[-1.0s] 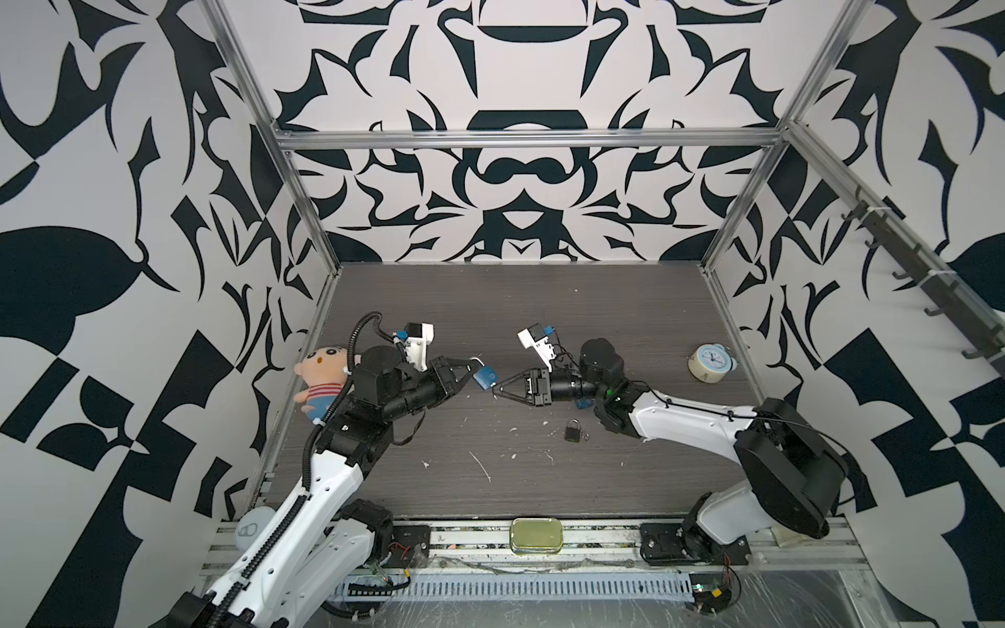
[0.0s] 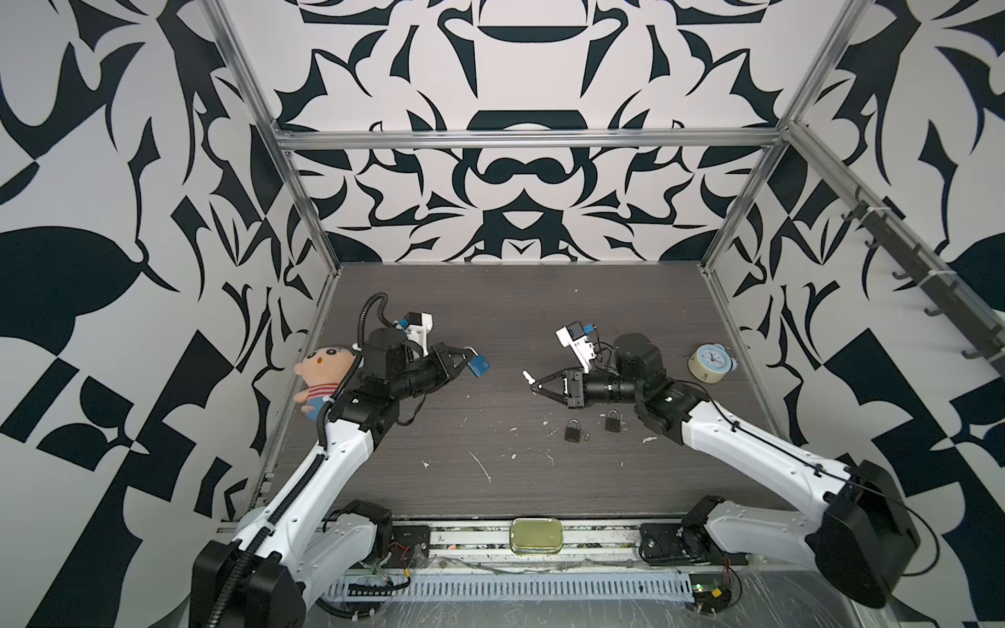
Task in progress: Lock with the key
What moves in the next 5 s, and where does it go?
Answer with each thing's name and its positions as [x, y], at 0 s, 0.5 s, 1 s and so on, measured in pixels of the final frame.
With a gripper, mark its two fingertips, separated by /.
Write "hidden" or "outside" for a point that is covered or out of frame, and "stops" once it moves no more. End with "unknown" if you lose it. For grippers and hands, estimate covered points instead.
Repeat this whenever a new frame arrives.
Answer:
blue padlock: [477, 363] [490, 379] [498, 391] [504, 400] stops
robot's left gripper: [471, 354]/[472, 353] [492, 378]/[493, 377] [501, 385]/[502, 384] [496, 395]/[504, 389] [478, 378]/[489, 371] [449, 382]/[465, 374] [444, 390]/[462, 381] [440, 390]/[459, 381] [396, 362]/[438, 351] [382, 356]/[425, 356] [382, 355]/[423, 356]
robot's right gripper: [532, 386]/[533, 386] [547, 377]/[548, 377] [548, 378]/[548, 378] [547, 381]/[547, 381] [545, 379]/[545, 380] [526, 391]/[526, 391] [517, 400]/[520, 400] [520, 388]/[531, 388] [586, 342]/[625, 341] [650, 365]/[695, 371] [639, 369]/[680, 371]

